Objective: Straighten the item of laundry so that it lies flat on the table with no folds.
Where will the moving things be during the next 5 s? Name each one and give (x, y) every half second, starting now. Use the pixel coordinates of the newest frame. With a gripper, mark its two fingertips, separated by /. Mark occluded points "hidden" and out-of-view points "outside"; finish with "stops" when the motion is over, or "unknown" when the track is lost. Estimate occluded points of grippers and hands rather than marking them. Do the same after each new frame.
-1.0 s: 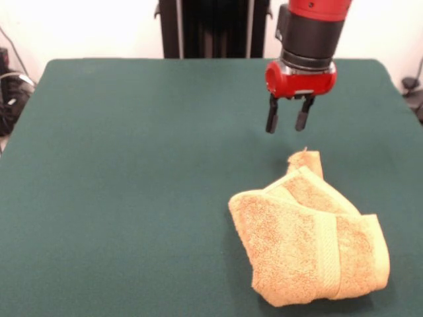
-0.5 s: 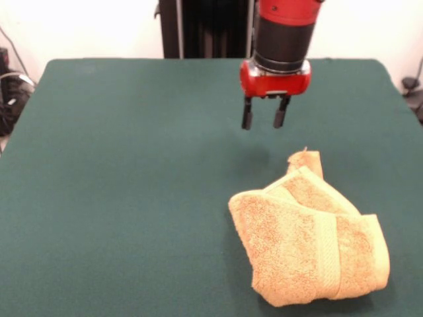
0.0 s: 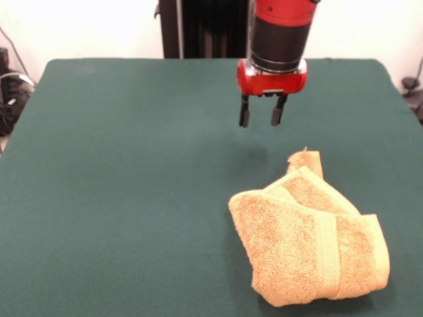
gripper: (272, 123)/(249, 124) (282, 124)/(260, 125) (305, 132)/(283, 134) (317, 143)/(295, 145) (321, 153)/(299, 155) (328, 160)/(306, 162) (327, 162)/(304, 164) (325, 158)/(302, 159) (328, 151)/(304, 153) (334, 142)/(309, 143) (339, 134)/(313, 135)

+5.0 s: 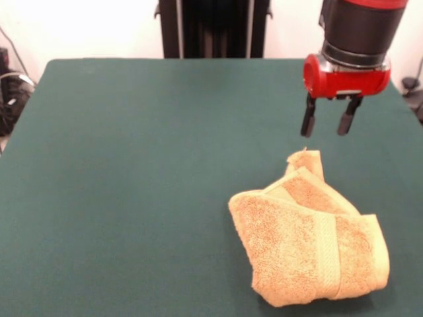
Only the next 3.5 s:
gripper: (339, 134)/(312, 135) (325, 136)/(299, 136) (320, 136)/(294, 136) (312, 148)/(286, 148) (307, 163)/(283, 164) (301, 177)/(277, 178) (292, 182)/(289, 182) (291, 182)/(291, 182)

